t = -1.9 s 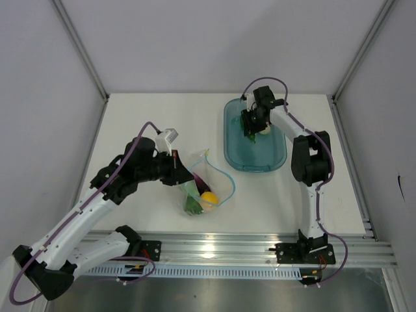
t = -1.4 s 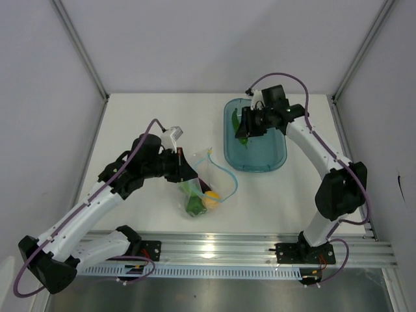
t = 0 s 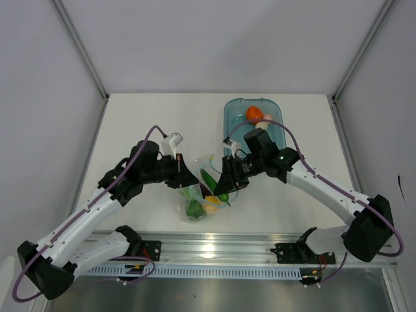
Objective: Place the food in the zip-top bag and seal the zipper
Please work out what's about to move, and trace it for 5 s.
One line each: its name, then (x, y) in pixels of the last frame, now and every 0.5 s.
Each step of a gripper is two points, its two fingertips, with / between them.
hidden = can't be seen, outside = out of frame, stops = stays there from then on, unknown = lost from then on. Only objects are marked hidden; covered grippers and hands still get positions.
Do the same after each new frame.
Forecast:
long green chili pepper: (214, 186) (208, 185) (196, 203) stops
dark green bell pepper: (196, 210) (196, 211) (202, 216) (203, 217) stops
light green vegetable: (189, 193) (185, 195) (185, 205) (187, 206) stops
robot's right gripper: (215, 194)/(218, 194) (202, 186)/(206, 186) (199, 186)/(212, 184) (219, 157)/(233, 153) (251, 120)/(271, 125) (255, 117)/(270, 127) (253, 116)/(267, 126) (256, 121)/(267, 128) (258, 126)/(268, 133) (261, 126)/(273, 132) (262, 126)/(274, 131)

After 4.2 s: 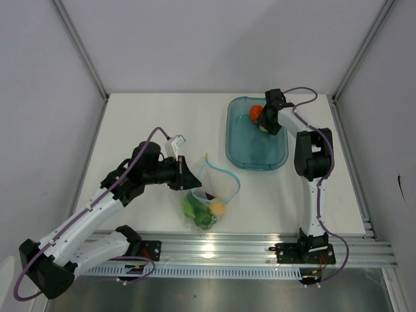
white egg: (264, 126) (266, 126) (266, 126) (266, 126) (263, 128) (260, 129) (262, 126) (265, 124) (264, 123) (270, 128) (273, 131)
robot's right gripper: (259, 126)/(269, 133) (261, 125)/(274, 131) (263, 126)/(274, 130) (263, 126)/(273, 130) (261, 130)/(270, 132) (260, 133)/(270, 135) (253, 128)/(269, 132) (252, 123)/(270, 126) (247, 115)/(266, 115) (248, 111)/(266, 110) (246, 114)/(264, 113)

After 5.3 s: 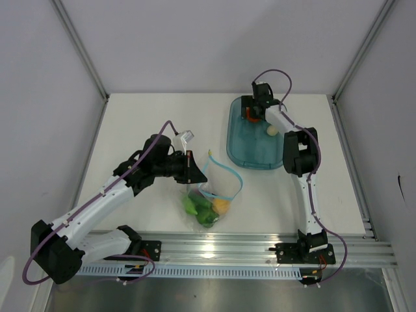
orange-red tomato: (254, 114) (253, 114) (253, 116) (250, 114) (247, 138) (228, 172) (216, 181) (204, 184) (199, 185) (197, 188) (197, 189)
robot's right gripper: (245, 116)/(264, 116) (245, 117)/(261, 116) (244, 119)/(259, 119) (241, 115)/(258, 115) (234, 139)/(252, 135) (216, 187)/(228, 177) (207, 196)/(220, 188) (203, 183)/(220, 174) (241, 135)/(263, 136) (256, 126)/(276, 131) (260, 122)/(277, 128)

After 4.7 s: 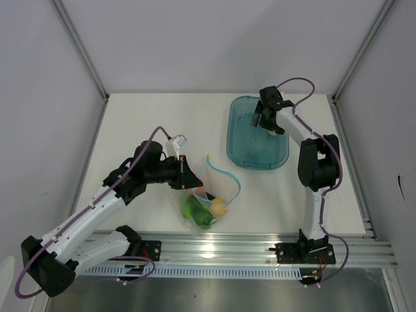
white egg: (273, 130) (273, 130) (273, 130) (272, 130) (272, 129) (269, 130) (264, 133) hidden hidden hidden (220, 193)
robot's right gripper: (258, 126)/(276, 132) (262, 123)/(279, 129) (263, 126)/(279, 131) (267, 128)/(280, 132) (270, 129)/(280, 133) (268, 128)/(277, 130) (252, 127)/(263, 128) (221, 157)/(231, 154) (215, 190)/(223, 184) (212, 181)/(229, 171) (252, 108)/(274, 111)

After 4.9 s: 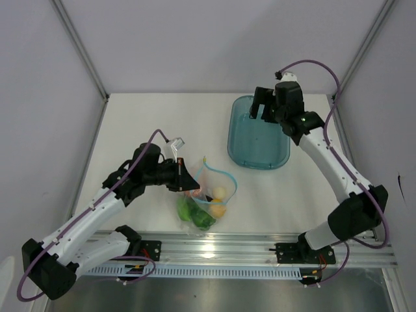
white egg: (220, 193) (220, 193) (220, 193) (220, 193) (220, 194) (220, 194) (220, 194) (218, 193) (216, 194) (209, 195) (202, 196)
pinkish-brown egg: hidden hidden hidden hidden hidden hidden hidden (230, 145) (217, 183) (218, 196) (215, 196)
robot's right gripper: (250, 110)/(273, 113) (252, 106)/(272, 107) (264, 117)/(282, 115) (265, 117)/(281, 114) (267, 117)/(281, 115) (270, 117)/(279, 115) (262, 116)/(273, 115) (225, 152)/(235, 148) (213, 186)/(221, 181) (211, 176)/(227, 168) (218, 181)/(232, 174)

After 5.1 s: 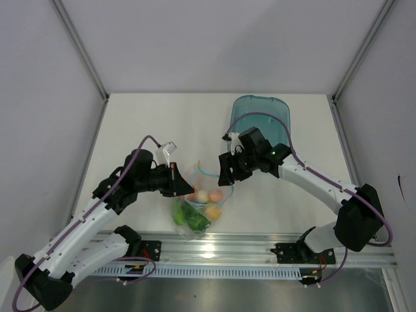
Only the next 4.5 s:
clear zip-top bag with blue zipper: (201, 200) (207, 196) (212, 200) (206, 208) (200, 204) (198, 203) (198, 203) (199, 204) (200, 205) (201, 207)
long green chili pepper: (190, 211) (195, 213) hidden (189, 235) (191, 233) (191, 233) (192, 234) hidden hidden hidden
orange-red tomato: (188, 194) (200, 184) (212, 188) (209, 198) (195, 191) (194, 190) (197, 191) (199, 191) stops
white egg: (202, 196) (207, 195) (213, 204) (208, 212) (194, 209) hidden hidden hidden hidden (202, 214)
pinkish-brown egg: (215, 196) (216, 198) (211, 211) (199, 220) (191, 219) (189, 221) (189, 223) (195, 224) hidden (207, 201)
yellow lemon: (213, 212) (213, 214) (217, 225) (210, 233) (205, 227) (204, 226) (204, 226) (206, 226) stops
dark green bell pepper: (199, 222) (200, 220) hidden (193, 239) (196, 237) (197, 237) (197, 237) (202, 237) (205, 237) (208, 239)
light green vegetable: (178, 214) (186, 207) hidden (184, 229) (183, 228) (185, 229) (185, 229) hidden hidden hidden
purple eggplant: (201, 205) (204, 204) (212, 214) (210, 221) (207, 212) hidden hidden hidden hidden (213, 215)
robot's left gripper: (194, 190)/(194, 190) (194, 187)/(194, 187) (208, 187)/(208, 187) (209, 195)/(209, 195) (204, 197)/(208, 201) (201, 201)/(212, 213) (200, 205)/(215, 220) (199, 203)/(217, 217) (201, 206)/(209, 211) (203, 209)/(203, 209)
robot's right gripper: (219, 184)/(230, 179) (220, 193)/(220, 193) (228, 202)/(228, 202) (207, 205)/(207, 205) (210, 196)/(210, 196) (207, 194)/(207, 194) (206, 195)/(206, 195) (205, 192)/(205, 192) (204, 193)/(204, 193) (200, 186)/(222, 189)

